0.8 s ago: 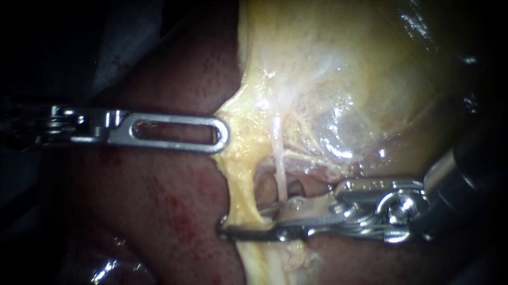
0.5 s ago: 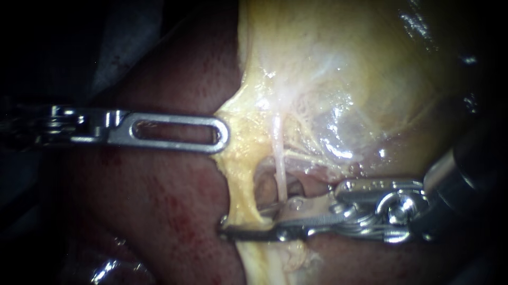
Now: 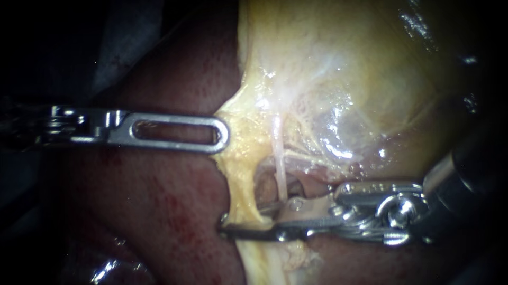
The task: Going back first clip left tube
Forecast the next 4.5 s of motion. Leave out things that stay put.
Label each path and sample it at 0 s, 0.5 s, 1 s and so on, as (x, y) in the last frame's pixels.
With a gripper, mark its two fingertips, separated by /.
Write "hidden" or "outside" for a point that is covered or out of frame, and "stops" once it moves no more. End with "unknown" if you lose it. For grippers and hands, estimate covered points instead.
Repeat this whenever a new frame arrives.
white surgical clip: (249, 226) (253, 216) (258, 214) (259, 214) (256, 218) (253, 221) (254, 220) (256, 223) (266, 237) (268, 240)
yellowish gallbladder duct: (247, 198) (252, 198) (254, 198) (255, 198) (252, 198) (249, 199) (249, 199) (252, 200) (265, 208) (268, 210)
left gripper: (229, 135)/(225, 133) (229, 135)/(225, 133) (228, 135)/(224, 133) (227, 135)/(223, 133) (227, 135)/(223, 133) (226, 135)/(223, 133) (227, 135)/(223, 133) (233, 140)/(229, 137) (256, 159)/(252, 156) (263, 162)/(258, 159)
right gripper: (219, 230)/(222, 219) (220, 239)/(233, 211) (222, 239)/(236, 204) (230, 236)/(244, 197) (245, 230)/(259, 188) (260, 223)/(273, 179) (311, 193)/(323, 151) (352, 170)/(363, 129) (355, 173)/(364, 129) (357, 173)/(365, 130)

